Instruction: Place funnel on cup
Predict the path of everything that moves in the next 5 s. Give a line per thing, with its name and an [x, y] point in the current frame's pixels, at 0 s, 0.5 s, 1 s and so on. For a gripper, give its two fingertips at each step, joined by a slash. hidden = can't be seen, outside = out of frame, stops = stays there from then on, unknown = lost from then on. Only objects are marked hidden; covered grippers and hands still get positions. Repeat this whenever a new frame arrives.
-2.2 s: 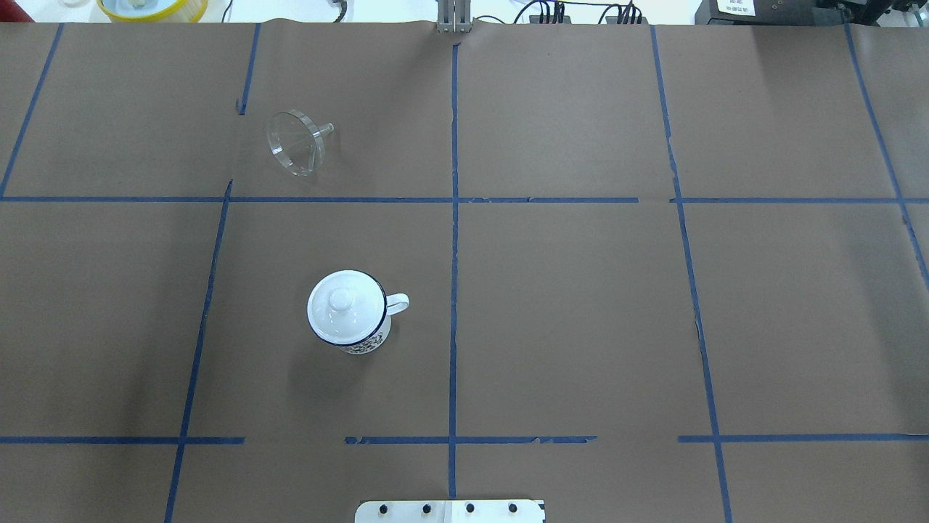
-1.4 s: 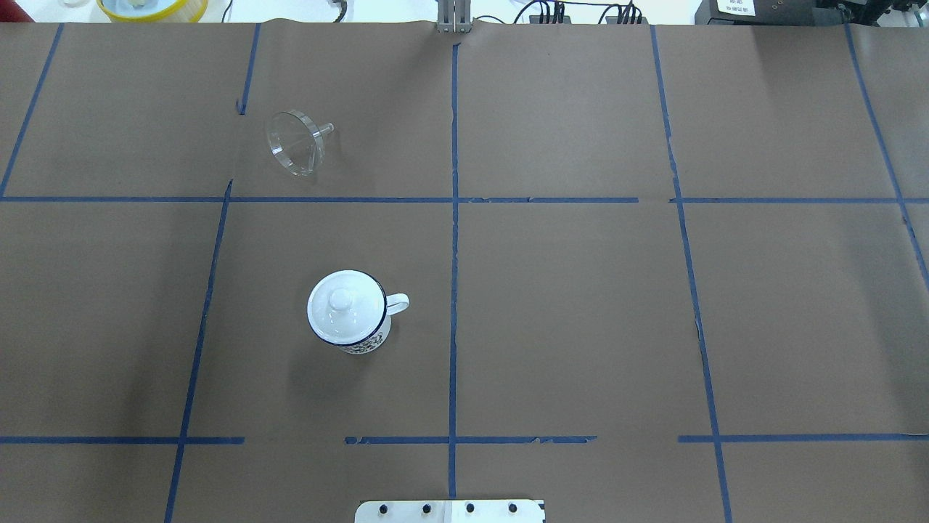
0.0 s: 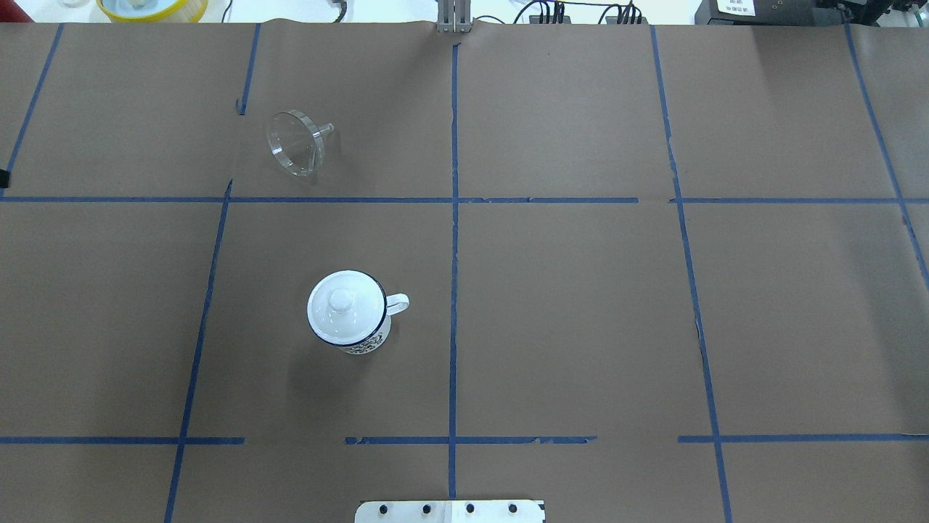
white cup lid: [345, 307] [345, 307] [345, 307] [345, 307] [345, 307] [345, 307] [346, 307] [346, 304] [318, 265] [287, 254] [264, 273]
robot's left gripper: outside/[5, 184] [159, 224]/[219, 200] [283, 287]/[343, 257] [310, 317]/[367, 286] [312, 314]/[363, 287] [314, 307]/[361, 282] [330, 301]/[352, 289] [329, 297]/[350, 286] [303, 263]/[325, 251] [236, 234]/[260, 223] [209, 268]/[231, 261]

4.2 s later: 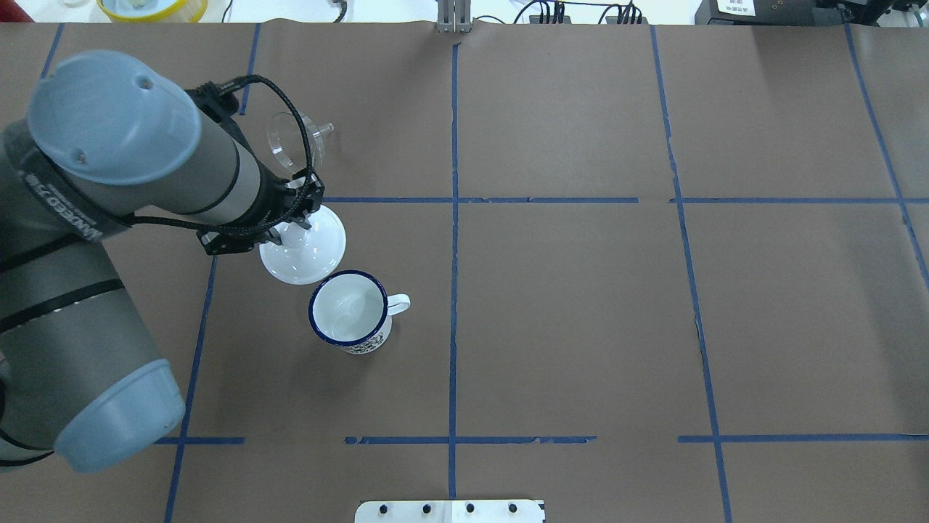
white cup lid: [302, 243] [279, 261] [255, 279] [232, 297] [231, 303] stops
robot's left gripper: [281, 241]/[304, 228] [217, 242]/[241, 234] [210, 281]/[231, 273] [212, 291]/[232, 284] [211, 296]/[238, 286] [188, 258]/[243, 231] [196, 190]/[246, 153] [221, 154]/[262, 112] [250, 129]/[279, 82] [245, 113]/[263, 61] [263, 124]/[273, 72]

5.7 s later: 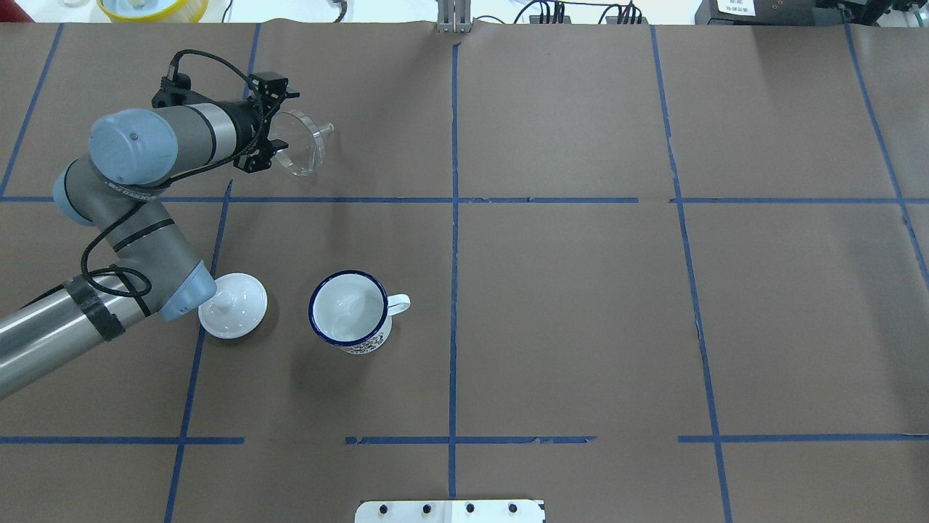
clear funnel: [298, 142] [298, 141] [299, 140] [301, 124] [305, 89] [295, 159] [311, 267] [325, 300] [333, 301] [340, 303] [344, 307]
robot's left gripper: [284, 142]/[295, 95] [287, 136]/[297, 96] [292, 122]/[299, 92] [299, 94]/[300, 92] [304, 55]/[305, 53] [301, 113]/[303, 111] [335, 238]/[337, 236] [347, 272]/[349, 270] [352, 268]/[354, 266] [357, 272]/[358, 270] [361, 278]/[362, 277]

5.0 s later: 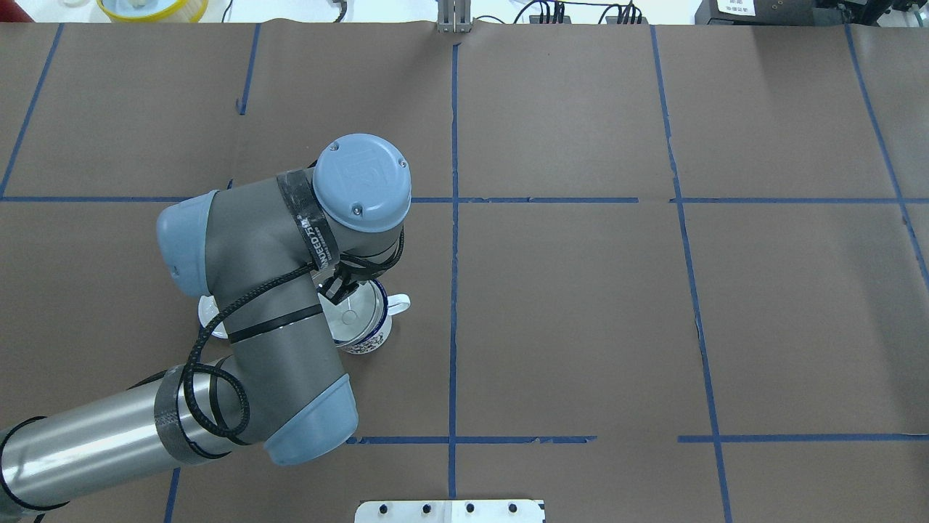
robot's left gripper: [361, 278]/[362, 277] [352, 285]/[371, 265] [340, 264]/[375, 232] [235, 177]/[286, 152] [70, 107]/[138, 97] outside outside outside outside outside outside

